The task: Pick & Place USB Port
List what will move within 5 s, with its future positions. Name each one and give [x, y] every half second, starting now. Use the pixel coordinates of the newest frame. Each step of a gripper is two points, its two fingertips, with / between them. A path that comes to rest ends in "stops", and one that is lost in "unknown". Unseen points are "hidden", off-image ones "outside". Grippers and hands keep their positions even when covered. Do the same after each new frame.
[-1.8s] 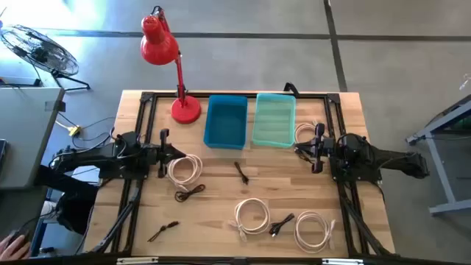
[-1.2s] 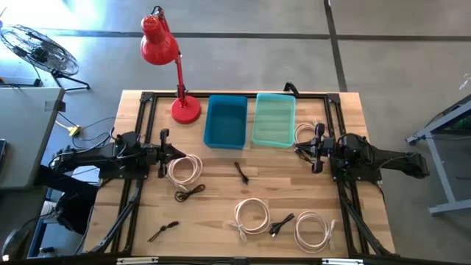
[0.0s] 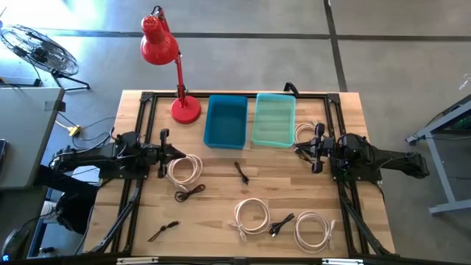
robot's left gripper: [186, 157]/[186, 158] [186, 157]/[186, 157] [187, 154]/[187, 154] [186, 154]/[186, 154] [186, 154]/[186, 154] [187, 151]/[187, 151] [187, 149]/[187, 149] [187, 144]/[188, 151] [187, 144]/[188, 151] [187, 144]/[188, 151] [182, 143]/[183, 150]
robot's right gripper: [295, 146]/[295, 146] [295, 146]/[295, 146] [295, 146]/[295, 146] [295, 149]/[295, 149] [296, 141]/[296, 141] [300, 132]/[301, 131] [305, 147]/[310, 139] [310, 161]/[315, 152] [309, 168]/[315, 159] [309, 166]/[309, 166] [298, 170]/[298, 170]

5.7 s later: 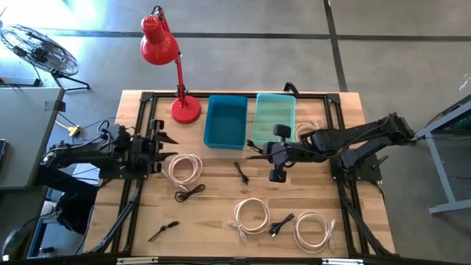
black bundled USB cable: [255, 147] [245, 154] [235, 160] [234, 156] [232, 154] [232, 151] [232, 150] [233, 150] [232, 148] [229, 142] [227, 132]
robot's left gripper: [179, 144]/[178, 153] [201, 138]/[200, 152] [225, 144]/[221, 156] [233, 151]/[228, 163] [234, 145]/[230, 158] [234, 145]/[231, 159] [239, 141]/[236, 154] [243, 151]/[242, 153] [242, 149]/[242, 151] [231, 136]/[230, 137] [223, 111]/[223, 113]
robot's right gripper: [262, 155]/[262, 155] [250, 157]/[250, 157] [239, 161]/[239, 161] [238, 156]/[238, 156] [236, 155]/[236, 155] [235, 152]/[235, 152] [235, 152]/[235, 152] [236, 152]/[236, 152] [240, 155]/[240, 148] [256, 151]/[259, 137] [267, 147]/[270, 134]

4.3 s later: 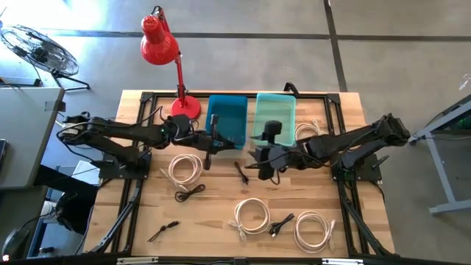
black bundled USB cable: [230, 146] [228, 136] [226, 126] [225, 119] stops
white coiled cable: [184, 170] [184, 170] [184, 170] [184, 170] [184, 170] [184, 170] [184, 170] [184, 170] [181, 167] [183, 161] [189, 157]
robot's left gripper: [237, 144]/[236, 145] [224, 117]/[224, 118] [227, 117]/[227, 118] [227, 115]/[226, 120] [218, 112]/[216, 122] [198, 143]/[195, 153] [186, 154]/[178, 162] [183, 155]/[179, 165] [184, 156]/[182, 165] [183, 156]/[183, 156] [187, 150]/[187, 151]
robot's right gripper: [249, 152]/[251, 138] [265, 146]/[269, 133] [267, 147]/[271, 134] [269, 148]/[273, 135] [269, 149]/[273, 136] [270, 150]/[274, 137] [271, 154]/[274, 141] [271, 156]/[274, 143] stops

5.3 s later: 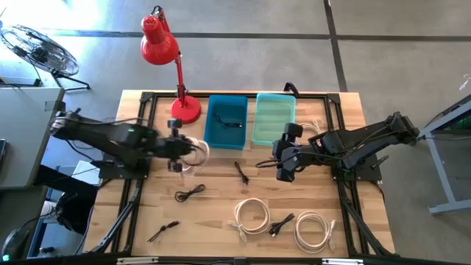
white coiled cable: [193, 154] [203, 151] [216, 155] [229, 151] [237, 153] [239, 154] [239, 152] [242, 149] [248, 146] [266, 127] [281, 103]
robot's left gripper: [193, 141]/[193, 142] [202, 142]/[202, 142] [215, 141]/[215, 141] [228, 138]/[228, 138] [241, 142]/[241, 142] [242, 141]/[242, 142] [242, 137]/[242, 138] [243, 138]/[242, 140] [243, 135]/[243, 140] [232, 122]/[233, 127] [216, 137]/[215, 142]
robot's right gripper: [270, 158]/[273, 145] [254, 158]/[256, 144] [239, 170]/[239, 155] [235, 169]/[235, 154] [232, 172]/[231, 157] [243, 173]/[242, 159] [234, 175]/[233, 161] [229, 168]/[229, 161] [237, 163]/[237, 161] [262, 148]/[262, 148] [272, 118]/[272, 117]

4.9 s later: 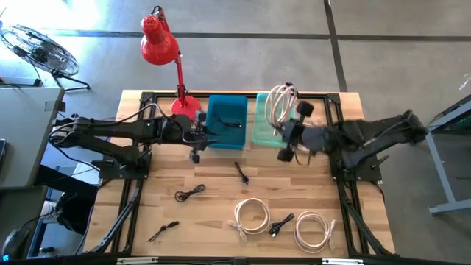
white coiled cable: [281, 106] [279, 93] [274, 105] [273, 116] [272, 119] stops
robot's left gripper: [219, 135]/[218, 140] [212, 140]/[211, 145] [206, 143]/[205, 147] [205, 144]/[204, 148] [205, 144]/[204, 148] [205, 144]/[204, 149] [192, 168]/[189, 172] [189, 177]/[188, 181] [190, 186]/[190, 190] [190, 190]/[191, 194] [193, 192]/[193, 196]
robot's right gripper: [271, 123]/[272, 122] [269, 111]/[270, 110] [267, 118]/[267, 118] [268, 125]/[268, 125] [268, 127]/[268, 126] [266, 131]/[270, 123] [266, 137]/[269, 128] [264, 144]/[266, 135] [264, 155]/[264, 144] [266, 165]/[264, 154] [266, 168]/[265, 157]

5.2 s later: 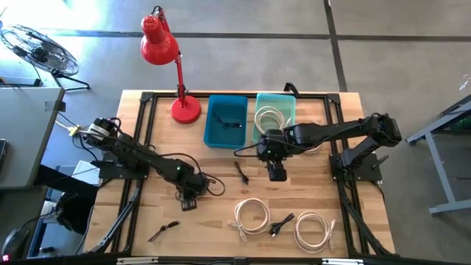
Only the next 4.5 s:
black looped USB cable: [190, 193] [205, 186] [224, 177] [226, 169] [225, 163] [231, 158] [236, 152] [259, 144] [263, 150] [247, 166]
robot's left gripper: [193, 192]/[194, 196] [209, 183]/[209, 184] [227, 178]/[226, 179] [228, 171]/[227, 172] [228, 166]/[227, 167] [234, 164]/[234, 166] [239, 150]/[238, 155] [238, 140]/[238, 145] [236, 158]/[234, 164] [235, 163]/[233, 169]
robot's right gripper: [265, 168]/[264, 157] [275, 171]/[274, 160] [279, 181]/[279, 171] [247, 169]/[246, 156] [231, 172]/[229, 159] [227, 173]/[224, 161] [229, 159]/[229, 158] [256, 143]/[256, 143] [261, 149]/[261, 149] [240, 172]/[240, 172]

